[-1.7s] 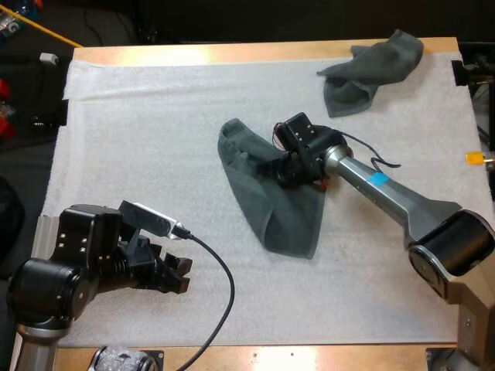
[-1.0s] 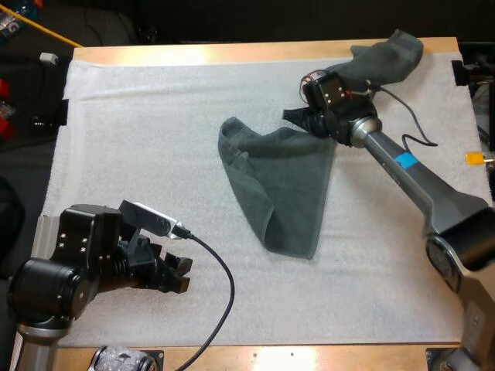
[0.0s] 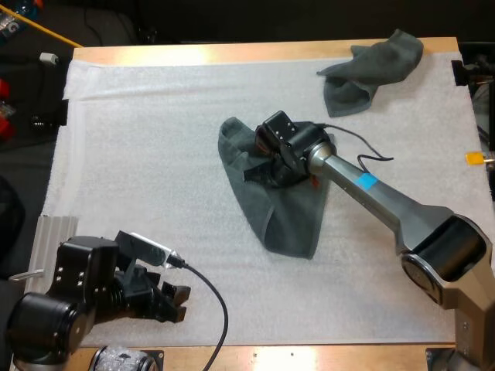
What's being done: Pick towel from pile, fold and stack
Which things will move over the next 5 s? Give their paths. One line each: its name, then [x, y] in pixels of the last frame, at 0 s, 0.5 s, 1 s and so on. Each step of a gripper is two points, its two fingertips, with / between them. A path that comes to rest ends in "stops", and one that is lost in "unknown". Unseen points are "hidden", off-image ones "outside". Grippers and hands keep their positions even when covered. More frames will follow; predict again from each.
dark gray towel: [278, 182] [270, 186] [261, 190] stops
robot's left gripper: [161, 279]/[190, 286] [167, 287]/[194, 296] [167, 292]/[194, 300] [159, 278]/[187, 288] [140, 270]/[172, 278] [142, 254]/[174, 263] [142, 253]/[174, 262] [142, 255]/[174, 264] [141, 263]/[173, 271] stops
robot's right gripper: [276, 176]/[276, 176] [242, 201]/[242, 201] [180, 237]/[180, 237] [237, 200]/[237, 200] [286, 201]/[286, 201] [338, 242]/[338, 242] [320, 273]/[336, 266] [304, 257]/[327, 260] [283, 246]/[303, 253] [288, 242]/[302, 248] [295, 237]/[310, 243]

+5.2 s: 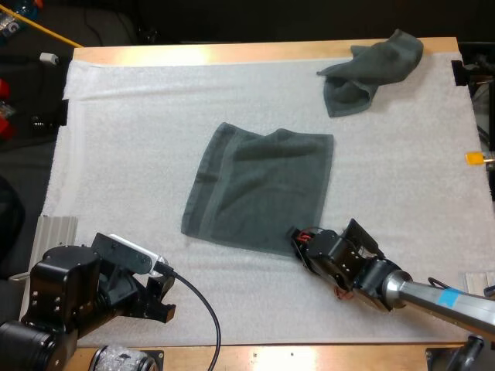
dark gray towel: [261, 190] [267, 196] [275, 204] [278, 209] [280, 210] [280, 210] [280, 213] [281, 226] [279, 253] [276, 237] [277, 232]
robot's left gripper: [141, 263]/[173, 271] [142, 260]/[174, 269] [172, 250]/[200, 255] [202, 235]/[227, 234] [219, 246]/[241, 243] [220, 251]/[242, 246] [232, 254]/[233, 254] [225, 268]/[226, 268] [229, 280]/[229, 280] [232, 247]/[233, 247] [223, 222]/[223, 222]
robot's right gripper: [296, 237]/[309, 243] [312, 248]/[313, 249] [333, 269]/[333, 269] [336, 272]/[336, 272] [336, 272]/[337, 272] [336, 272]/[337, 272] [336, 272]/[337, 272] [344, 273]/[344, 273] [345, 277]/[346, 277] [333, 235]/[333, 235] [334, 217]/[334, 217]

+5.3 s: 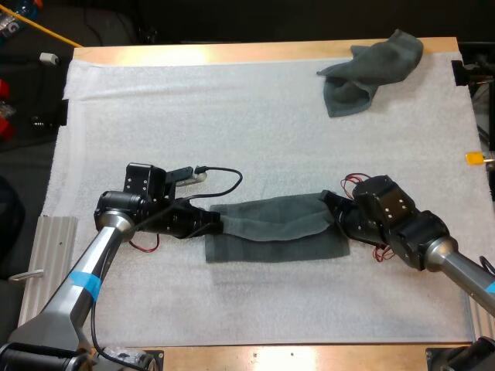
dark gray towel: [277, 230] [278, 228] [278, 228] [278, 228] [278, 228] [278, 228] [278, 228] [278, 228] [278, 228] [279, 229] [337, 238]
robot's left gripper: [224, 219]/[224, 219] [215, 213]/[237, 204] [212, 212]/[234, 206] [194, 248]/[218, 247] [175, 293]/[201, 296] stops
robot's right gripper: [333, 212]/[333, 212] [315, 191]/[338, 199] [330, 203]/[357, 202] [364, 232]/[394, 222] [369, 236]/[398, 224] [380, 215]/[407, 208] [364, 211]/[384, 209] [344, 215]/[362, 215] [317, 220]/[335, 219] [331, 222]/[333, 222] [403, 237]/[404, 237]

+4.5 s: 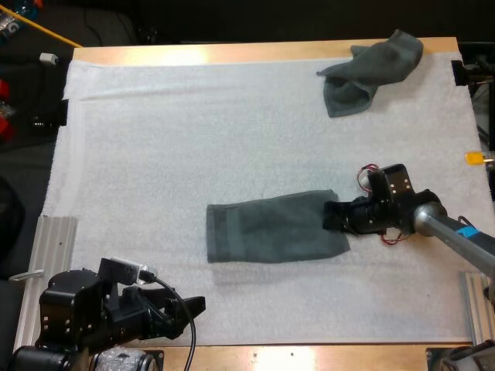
dark gray towel: [279, 229] [337, 238] [351, 241] [336, 239] [324, 238] stops
robot's left gripper: [176, 296]/[201, 298] [176, 296]/[202, 298] [176, 296]/[202, 298] [176, 296]/[202, 298] [176, 298]/[201, 300] [176, 298]/[202, 300] [176, 297]/[202, 300] [176, 297]/[202, 301] [176, 297]/[202, 301] [176, 296]/[202, 300] [185, 275]/[210, 276]
robot's right gripper: [331, 222]/[333, 222] [403, 237]/[404, 237] [383, 226]/[383, 226] [329, 229]/[330, 229] [317, 229]/[320, 229] [307, 224]/[340, 223] [270, 249]/[300, 243] [273, 243]/[302, 236] [322, 252]/[356, 240] [370, 280]/[403, 265] [388, 280]/[425, 267]

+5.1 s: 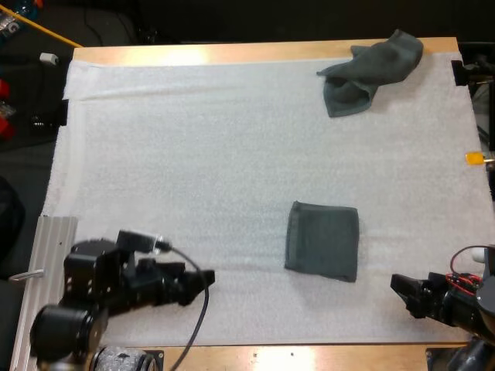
dark gray towel: [322, 240] [322, 240] [322, 240] [322, 240] [323, 241] [314, 240] [286, 237] [251, 232] [183, 218] [137, 210] [134, 211]
robot's left gripper: [189, 266]/[214, 266] [235, 245]/[259, 241] [271, 237]/[293, 230] [289, 232]/[313, 224] [299, 240]/[325, 231] [314, 255]/[337, 248] [319, 257]/[321, 257] [230, 227]/[232, 227] [148, 212]/[150, 212] [121, 209]/[123, 209] [104, 213]/[137, 208]
robot's right gripper: [391, 284]/[427, 270] [393, 285]/[430, 273] [393, 284]/[430, 274] [393, 285]/[430, 274] [396, 289]/[434, 280] stops

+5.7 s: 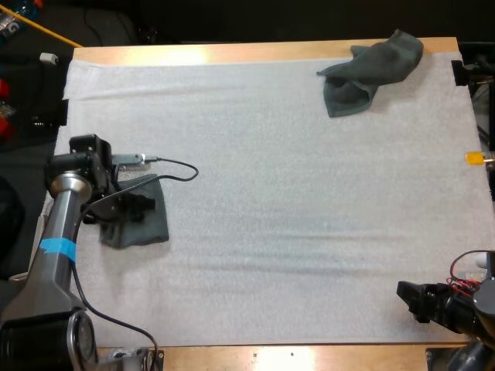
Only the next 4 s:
robot's left gripper: [108, 209]/[141, 203] [121, 202]/[153, 197] [127, 228]/[159, 224] [124, 209]/[156, 204] [104, 206]/[141, 201] [89, 224]/[130, 219] [84, 238]/[126, 233] [90, 286]/[131, 282] [105, 316]/[145, 319]
robot's right gripper: [397, 290]/[435, 280] [398, 289]/[436, 279] [397, 289]/[435, 279] [390, 273]/[427, 262] [377, 254]/[416, 237] [416, 224]/[458, 213] [457, 238]/outside [477, 267]/outside [482, 283]/outside

